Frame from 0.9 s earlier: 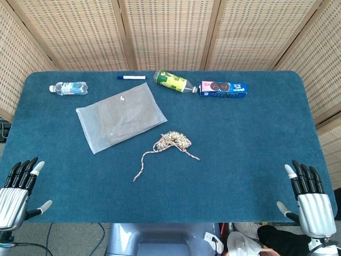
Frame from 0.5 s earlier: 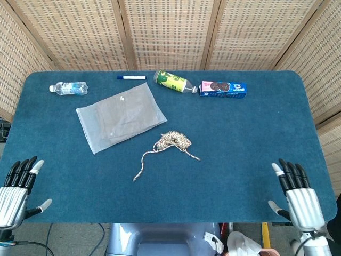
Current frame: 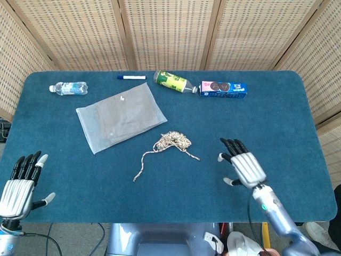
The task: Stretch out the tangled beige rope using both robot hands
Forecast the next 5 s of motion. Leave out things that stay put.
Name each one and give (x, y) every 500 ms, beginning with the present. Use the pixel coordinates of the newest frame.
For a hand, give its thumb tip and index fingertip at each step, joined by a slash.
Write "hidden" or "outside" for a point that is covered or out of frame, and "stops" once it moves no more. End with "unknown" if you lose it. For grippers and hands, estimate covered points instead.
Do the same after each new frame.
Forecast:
left robot hand: (54, 194)/(47, 155) (57, 191)/(50, 152) (58, 190)/(51, 151) (57, 189)/(50, 151) (60, 189)/(56, 151) (95, 176)/(102, 158) (129, 169)/(135, 165) (140, 169)/(145, 168) (144, 171)/(148, 170) (144, 172)/(148, 171) (141, 170)/(145, 169)
right robot hand: (224, 179)/(220, 159) (203, 166)/(201, 155) (198, 162)/(198, 155) (197, 162)/(197, 157) (194, 161)/(194, 157) (193, 161)/(192, 157) (191, 161)/(191, 157) (190, 160)/(190, 157) (191, 160)/(190, 157) stops

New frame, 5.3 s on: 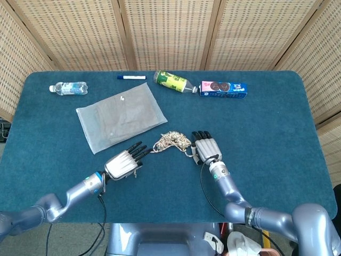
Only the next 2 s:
tangled beige rope: (170, 143) (164, 149) stops
left robot hand: (137, 167)/(141, 165) (94, 151)/(98, 147) (80, 147)/(83, 143) (74, 158)/(82, 132) (53, 175)/(48, 137)
right robot hand: (194, 157)/(194, 154) (224, 145)/(223, 142) (241, 144)/(240, 140) (244, 148)/(241, 121) (262, 171)/(259, 137)

